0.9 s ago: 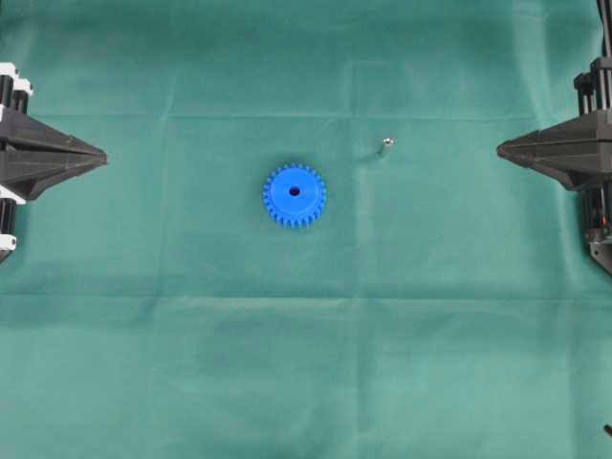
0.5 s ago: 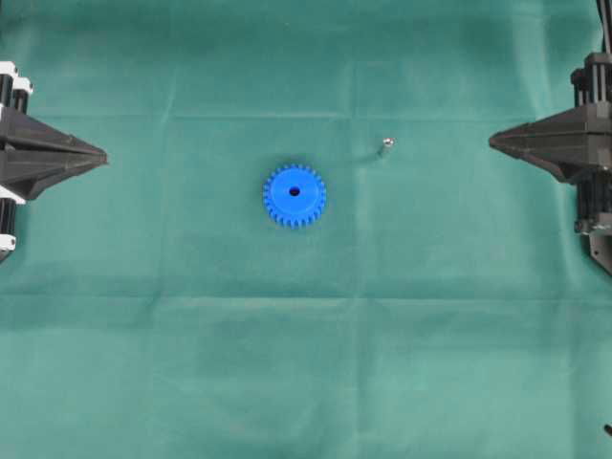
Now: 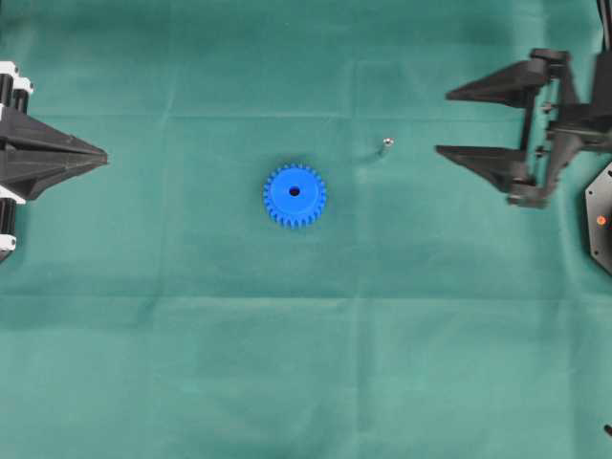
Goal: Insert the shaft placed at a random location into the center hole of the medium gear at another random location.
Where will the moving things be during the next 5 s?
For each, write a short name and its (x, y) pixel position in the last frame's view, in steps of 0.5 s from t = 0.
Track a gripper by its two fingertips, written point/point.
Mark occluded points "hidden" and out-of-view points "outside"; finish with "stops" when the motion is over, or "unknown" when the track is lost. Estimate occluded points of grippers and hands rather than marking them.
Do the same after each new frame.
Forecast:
small metal shaft: (385, 147) (385, 147) (385, 147) (385, 144) (383, 143) (379, 142) (379, 142) (348, 154) (318, 165) (294, 175) (292, 178)
robot's right gripper: (428, 153)/(439, 88) (387, 157)/(399, 105) (375, 162)/(388, 115) (380, 142)/(382, 134) (379, 144)/(381, 136) (372, 139)/(374, 131) (372, 140)/(374, 131) (340, 152)/(342, 143) (289, 171)/(290, 162) (285, 174)/(286, 165) (287, 180)/(288, 171)

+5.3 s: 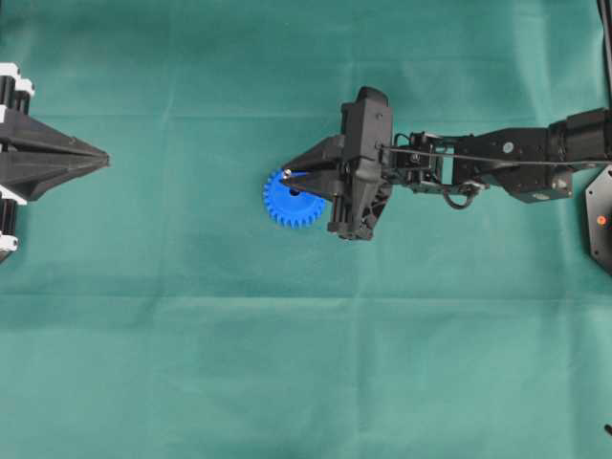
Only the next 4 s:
robot's right gripper: (280, 180)/(281, 171) (283, 179)/(284, 170) (283, 176)/(284, 167) (282, 183)/(283, 175) (280, 185)/(281, 177) (285, 190)/(286, 181) (285, 191)/(286, 182) (282, 210)/(289, 159) (289, 198)/(295, 150)

